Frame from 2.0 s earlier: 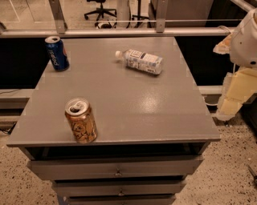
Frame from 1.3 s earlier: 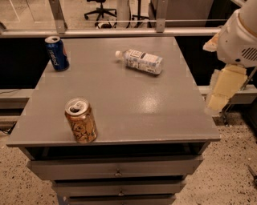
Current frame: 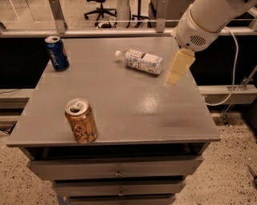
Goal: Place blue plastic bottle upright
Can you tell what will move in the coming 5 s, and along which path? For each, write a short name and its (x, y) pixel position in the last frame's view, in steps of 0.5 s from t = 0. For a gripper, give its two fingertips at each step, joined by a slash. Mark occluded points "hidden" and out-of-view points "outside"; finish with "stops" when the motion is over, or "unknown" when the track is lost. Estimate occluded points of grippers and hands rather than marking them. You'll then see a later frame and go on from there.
clear plastic bottle with white cap: (141, 62) (141, 62) (141, 62) (141, 62) (141, 62) (141, 62) (141, 62) (142, 59) (143, 56) (142, 49) (139, 42)
robot gripper with yellow fingers: (168, 85)/(173, 35) (152, 75)/(161, 33) (137, 65)/(149, 30) (126, 66)/(141, 36) (120, 69)/(134, 41) (122, 72)/(133, 45) (126, 73)/(134, 50) (128, 67)/(135, 49) (130, 61)/(136, 49) (128, 52)/(133, 40) (126, 44)/(131, 32)

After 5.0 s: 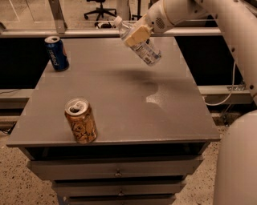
clear plastic bottle with white cap: (139, 42) (140, 39) (141, 39) (144, 44) (147, 47) (149, 49) (150, 51) (150, 53) stops
robot gripper with yellow fingers: (126, 44)/(131, 32) (127, 39)/(134, 27) (131, 39)/(138, 26) (135, 43)/(142, 32) (140, 46)/(147, 36) (142, 48)/(150, 38) (144, 50)/(152, 40) (143, 52)/(152, 41) (143, 57)/(156, 40) (147, 65)/(161, 37) (163, 66)/(176, 34)

